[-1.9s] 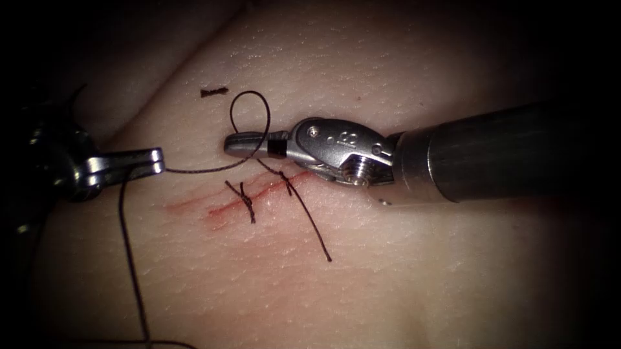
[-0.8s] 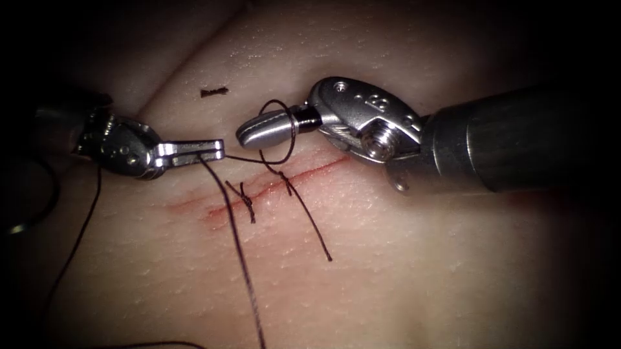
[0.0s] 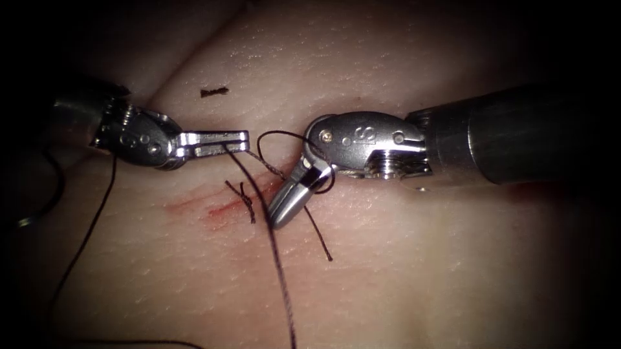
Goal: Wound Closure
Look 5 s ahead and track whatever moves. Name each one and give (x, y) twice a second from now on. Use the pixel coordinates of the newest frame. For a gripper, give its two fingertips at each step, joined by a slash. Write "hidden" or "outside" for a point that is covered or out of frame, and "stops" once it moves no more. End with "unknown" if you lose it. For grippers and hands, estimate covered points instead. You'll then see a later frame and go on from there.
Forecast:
black suture thread: (233, 199) (235, 201) (238, 204) (230, 207) (209, 217) (188, 226) (188, 231) (186, 233) (187, 233) (189, 233) (199, 233)
curved suture needle: (37, 214) (37, 214) (37, 214) (38, 212) (41, 206) (44, 201) (54, 195) stops
left gripper: (247, 136)/(247, 147) (248, 147)/(248, 158) (247, 150)/(247, 161) (246, 180)/(246, 190) (244, 253)/(243, 262) (241, 326)/(239, 335) outside outside outside outside outside
right gripper: (269, 222)/(275, 228) (279, 228)/(321, 254) (300, 240)/(348, 263) (295, 234)/(336, 254) (289, 212)/(315, 225) (283, 190)/(293, 196) (284, 175)/(291, 180) (271, 158)/(278, 163) (265, 145)/(272, 149) (266, 141)/(272, 145) (271, 119)/(283, 139)

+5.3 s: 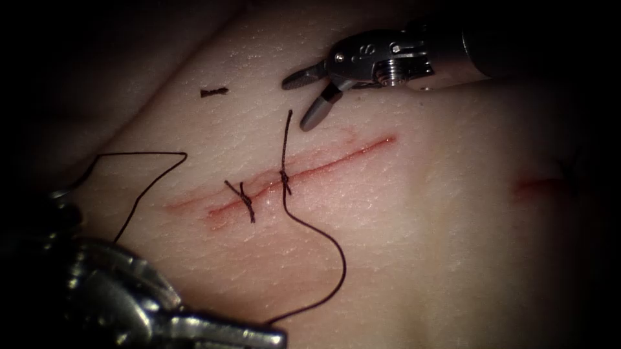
black suture thread: (213, 233) (228, 213) (204, 199) (196, 199) (202, 189) (205, 193) (208, 198) (218, 204) (226, 212) (236, 217) (241, 217)
left gripper: (285, 336)/(282, 348) (274, 205)/(274, 222) (233, 142)/(233, 157) (231, 138)/(231, 153) (226, 85)/(227, 100) (223, 106)/(224, 118) (219, 126)/(220, 137) (232, 163)/(232, 173) (250, 191)/(250, 202) (273, 219)/(273, 230) (284, 206)/(285, 218)
right gripper: (283, 86)/(304, 129) (317, 103)/(334, 155) (261, 126)/(264, 135) (217, 120)/(219, 127) (192, 157)/(195, 167) (203, 165)/(206, 176) (213, 174)/(216, 184) (215, 153)/(219, 179) (215, 125)/(223, 178) (234, 111)/(232, 170) (247, 132)/(240, 166)

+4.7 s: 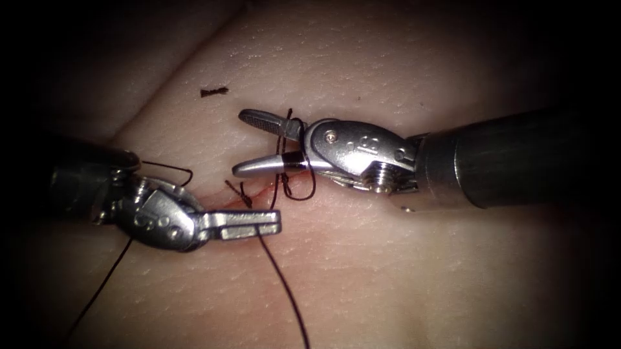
black suture thread: (238, 215) (243, 218) (243, 213) (243, 211) (243, 209) (240, 208) (236, 208) (226, 206) (203, 192) (191, 177) (184, 174)
left gripper: (279, 215)/(280, 228) (287, 200)/(288, 211) (289, 188)/(290, 199) (290, 181)/(291, 192) (292, 173)/(293, 185) (286, 174)/(286, 186) (278, 178)/(278, 189) (256, 165)/(257, 176) (193, 88)/(195, 99) (156, 20)/(158, 27) outside
right gripper: (239, 114)/(233, 172) (253, 143)/(244, 163) (273, 130)/(254, 157) (282, 124)/(262, 145) (292, 118)/(270, 133) (285, 119)/(269, 130) (275, 121)/(265, 128) (263, 127)/(260, 131) (266, 147)/(263, 153) (268, 163)/(264, 169) (269, 172)/(266, 179)

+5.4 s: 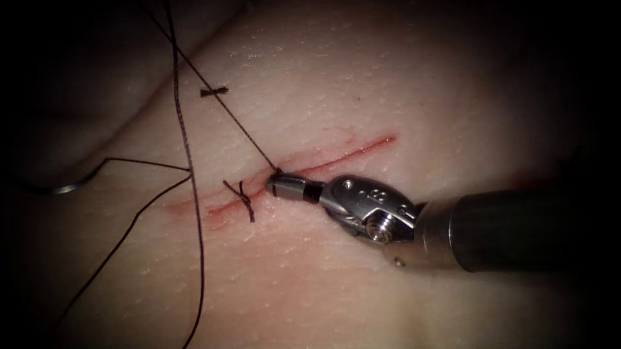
black suture thread: (180, 173) (178, 173) (176, 174) (175, 174) (177, 174) (172, 174) (166, 174) (170, 174) (160, 174) stops
right gripper: (271, 178)/(268, 186) (274, 187)/(271, 195) (277, 196)/(274, 204) (278, 203)/(276, 211) (285, 198)/(278, 221) (289, 174)/(275, 221) (274, 152)/(258, 198) (258, 142)/(240, 188) (243, 139)/(227, 182) (230, 134)/(215, 176) (214, 144)/(209, 164)

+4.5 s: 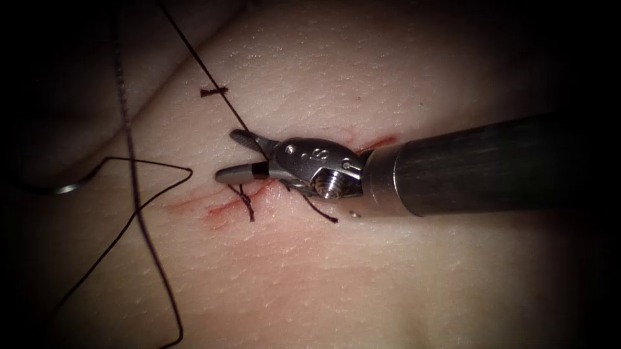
black suture thread: (160, 174) (158, 174) (127, 174) (122, 180) (122, 183) (122, 180) (123, 179) (124, 179) (128, 179) (145, 179) (151, 179)
left gripper: outside outside outside outside outside outside outside (69, 116)/(90, 280) (251, 152)/(281, 294) (333, 150)/(361, 242) (334, 170)/(350, 228)
right gripper: (230, 134)/(215, 176) (214, 144)/(209, 164) (248, 142)/(241, 175) (343, 143)/(333, 194) (391, 157)/(381, 209) (392, 167)/(382, 220) (392, 172)/(382, 225) (392, 174)/(382, 227) (399, 173)/(389, 226) (433, 168)/(422, 219) (440, 164)/(427, 216)

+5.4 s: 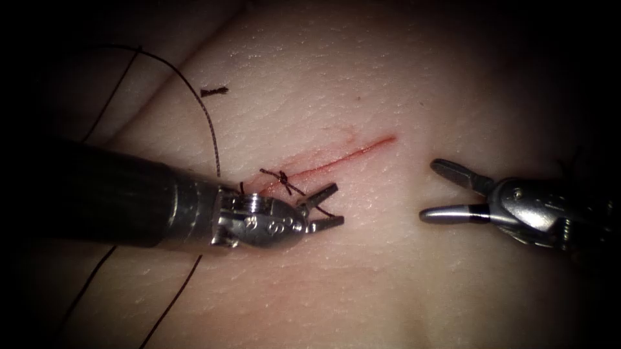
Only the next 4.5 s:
black suture thread: (155, 179) (162, 179) (158, 179) (149, 179) (141, 179) (136, 179) stops
left gripper: (336, 186)/(343, 220) (342, 190)/(351, 229) (338, 200)/(342, 222) (324, 209)/(326, 217) (312, 212)/(315, 221) (305, 208)/(307, 217) (307, 208)/(309, 217) (310, 209)/(311, 219) stops
right gripper: (431, 164)/(419, 215) (430, 165)/(418, 216) (425, 165)/(414, 217) (400, 161)/(393, 215) (348, 155)/(350, 211) (304, 159)/(311, 212) (272, 177)/(285, 228) (248, 181)/(265, 228) (232, 191)/(244, 220) (233, 202)/(236, 209)

